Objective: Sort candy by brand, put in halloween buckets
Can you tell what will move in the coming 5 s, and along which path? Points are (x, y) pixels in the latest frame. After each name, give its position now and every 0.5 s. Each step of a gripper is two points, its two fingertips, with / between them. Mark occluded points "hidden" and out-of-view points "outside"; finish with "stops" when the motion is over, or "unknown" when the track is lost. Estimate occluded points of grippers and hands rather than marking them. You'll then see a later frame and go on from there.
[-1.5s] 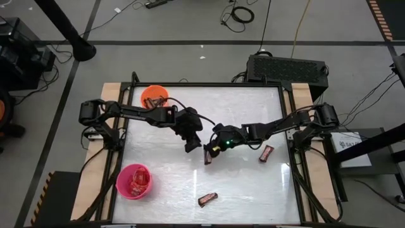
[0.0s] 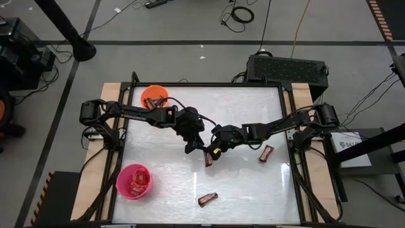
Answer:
brown wrapped candy bar: (208, 158) (206, 155) (204, 153) (189, 139) (171, 121) (153, 103) stops
robot's left gripper: (204, 145)/(204, 149) (204, 147)/(204, 148) (204, 146)/(204, 146) (195, 131)/(195, 131) (165, 96)/(165, 96) (157, 91)/(157, 91) (157, 91)/(158, 92) (151, 95)/(155, 102) (147, 96)/(152, 103) (150, 99)/(154, 106) (155, 100)/(159, 107)
robot's right gripper: (204, 150)/(204, 150) (204, 150)/(204, 150) (204, 151)/(206, 149) (205, 158)/(209, 155) (205, 155)/(209, 152) (206, 155)/(209, 152) (210, 170)/(213, 166) (223, 196)/(219, 188) (217, 200)/(213, 191) (217, 199)/(214, 191) (214, 194)/(214, 194)

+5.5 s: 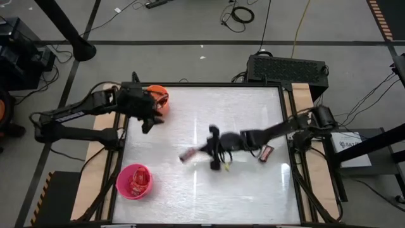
brown wrapped candy bar: (189, 155) (165, 101) (154, 101) stops
brown wrapped candy bar: (266, 153) (266, 153) (266, 153) (266, 153) (266, 153) (266, 153) (266, 153) (266, 153) (265, 154) (264, 156) (255, 151)
robot's left gripper: (162, 115)/(164, 121) (154, 132)/(157, 138) (154, 128)/(158, 133) (153, 127)/(158, 132) (153, 126)/(157, 132) (163, 124)/(166, 132) (174, 127)/(176, 135) (179, 129)/(181, 136) stops
robot's right gripper: (197, 152)/(197, 152) (173, 98)/(173, 98) (160, 95)/(160, 95) (163, 97)/(165, 95) (183, 103)/(185, 97) (232, 135)/(233, 130) (261, 151)/(266, 148) (263, 147)/(268, 145) (268, 146)/(273, 144) (267, 150)/(270, 149) (251, 144)/(251, 144)

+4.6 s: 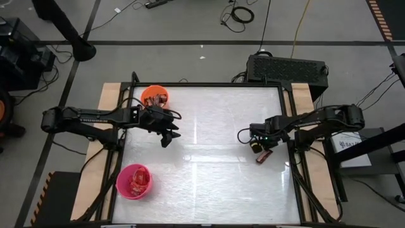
brown wrapped candy bar: (264, 156) (253, 150) (246, 146) (247, 146) (228, 137) (195, 119) (160, 99) (153, 99) (155, 99) (157, 98) (158, 98)
robot's left gripper: (179, 129)/(181, 135) (179, 129)/(181, 135) (179, 129)/(181, 135) (179, 129)/(181, 136) (179, 129)/(180, 136) (167, 129)/(169, 135) (144, 137)/(147, 143) (145, 136)/(148, 142) (145, 134)/(148, 140) (157, 131)/(160, 137) (174, 117)/(174, 125)
robot's right gripper: (267, 149)/(268, 149) (245, 142)/(245, 142) (240, 138)/(241, 138) (236, 143)/(243, 137) (236, 145)/(237, 144) (198, 110)/(198, 110) (159, 92)/(159, 92) (153, 92)/(153, 92) (152, 95)/(154, 93) (160, 88)/(161, 85) (189, 101)/(190, 95)

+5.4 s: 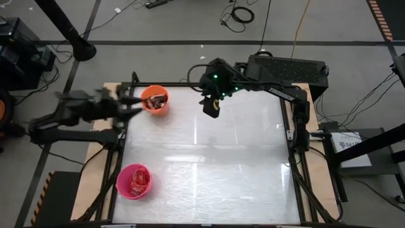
robot's left gripper: (146, 100)/(146, 109) (132, 99)/(132, 106) (157, 117)/(157, 123) (161, 120)/(163, 125) (158, 113)/(161, 119) (154, 117)/(156, 123) (159, 121)/(159, 128) stops
robot's right gripper: (199, 103)/(201, 96) (209, 114)/(212, 108) (233, 127)/(235, 123) (241, 133)/(243, 129) (241, 133)/(242, 128) (244, 132)/(245, 127) (246, 135)/(247, 130) stops

